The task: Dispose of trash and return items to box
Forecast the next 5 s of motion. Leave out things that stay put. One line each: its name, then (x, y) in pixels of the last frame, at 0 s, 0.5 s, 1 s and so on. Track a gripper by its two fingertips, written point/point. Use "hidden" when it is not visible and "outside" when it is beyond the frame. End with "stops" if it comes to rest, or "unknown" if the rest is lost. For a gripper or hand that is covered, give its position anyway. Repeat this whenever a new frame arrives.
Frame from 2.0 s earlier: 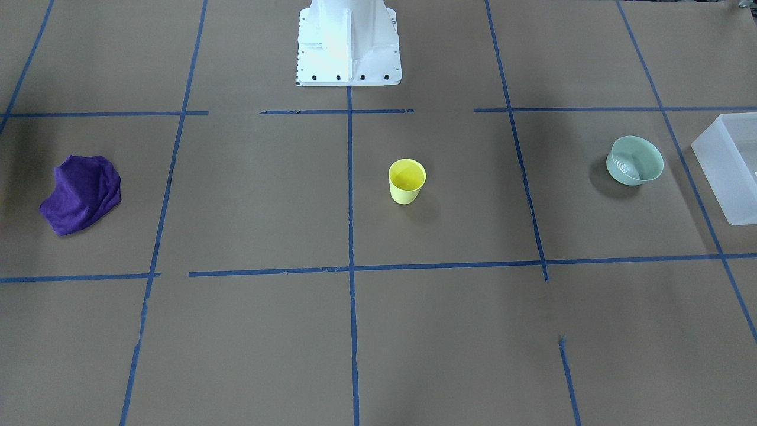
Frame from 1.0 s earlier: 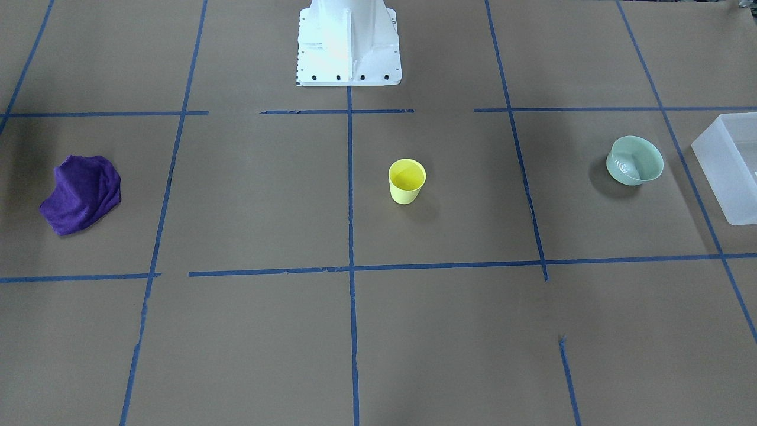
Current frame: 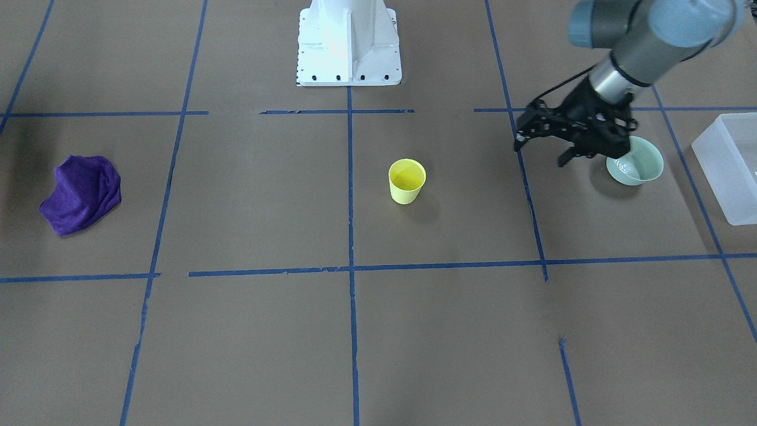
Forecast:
yellow cup: (407, 181) (407, 181) (407, 181) (407, 181) (414, 178) (425, 173) (549, 176) (687, 180) hidden hidden hidden
robot's left gripper: (557, 164)/(517, 150) (482, 167)/(442, 159) (462, 174)/(422, 171) (447, 176)/(411, 175) (430, 180)/(418, 179) (434, 175)/(432, 175) (570, 180)/(568, 179) (754, 184)/(752, 184) outside outside outside

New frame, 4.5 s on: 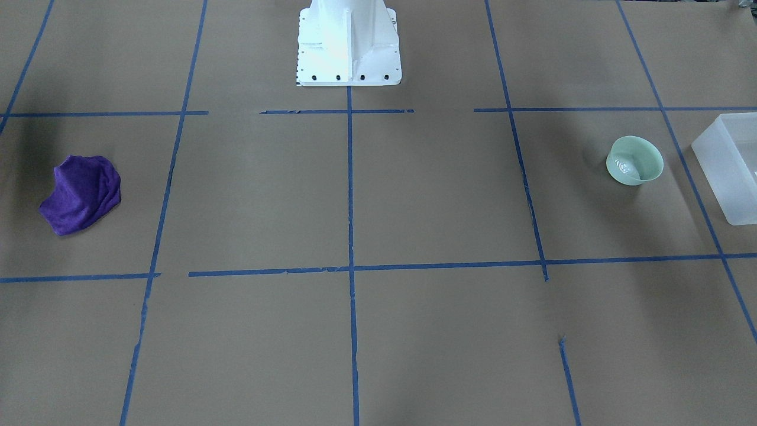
purple cloth: (82, 194) (82, 194) (82, 194) (82, 194) (82, 194) (82, 194) (71, 197) (53, 201) hidden hidden hidden
robot's left gripper: outside outside outside outside outside outside (750, 181)/(723, 178) (675, 181)/(645, 177) (659, 183)/(625, 176) (669, 182)/(634, 176) (678, 184)/(641, 182)
robot's right gripper: outside outside outside (36, 172)/outside (73, 169)/(32, 167) (90, 174)/(53, 169) (86, 180)/(70, 178) (23, 177)/(22, 177) outside outside outside

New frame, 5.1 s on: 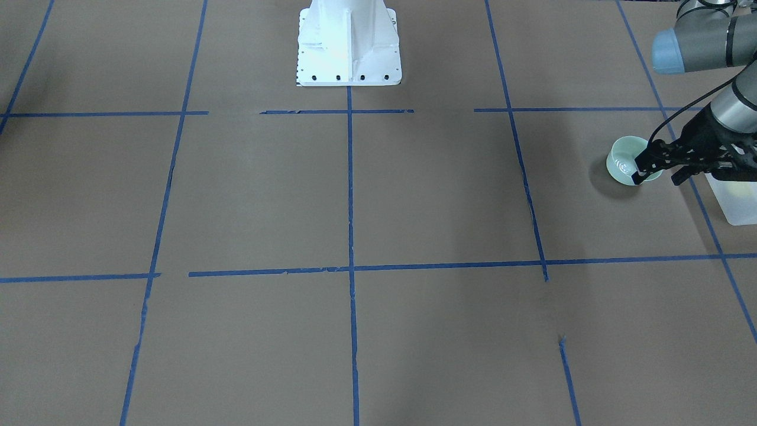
pale green bowl: (635, 161) (635, 161) (635, 161) (632, 162) (627, 166) (688, 165) hidden hidden hidden hidden hidden
robot's left gripper: (672, 182)/(636, 181) (671, 167)/(635, 165) (632, 164)/(599, 162) (615, 168)/(592, 166) (603, 162)/(601, 162) (660, 156)/(658, 156) outside outside outside outside outside

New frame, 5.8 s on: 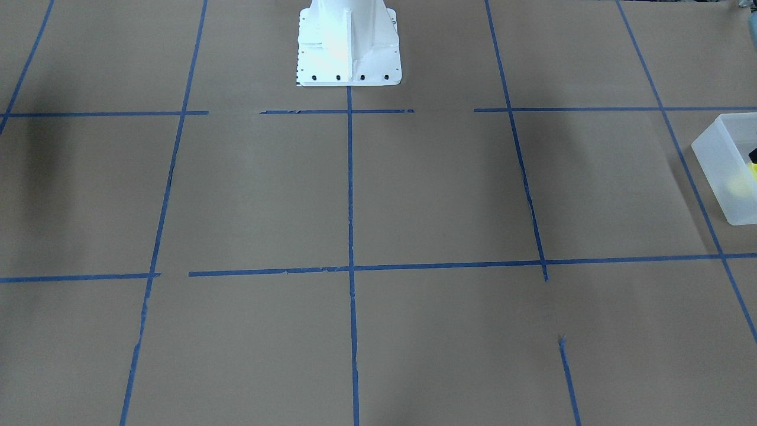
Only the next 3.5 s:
robot's left gripper: outside/(754, 160) outside/(739, 152) outside/(739, 153) outside/(740, 154) outside/(740, 158) outside/(737, 160) outside/(726, 158) outside/(718, 158)

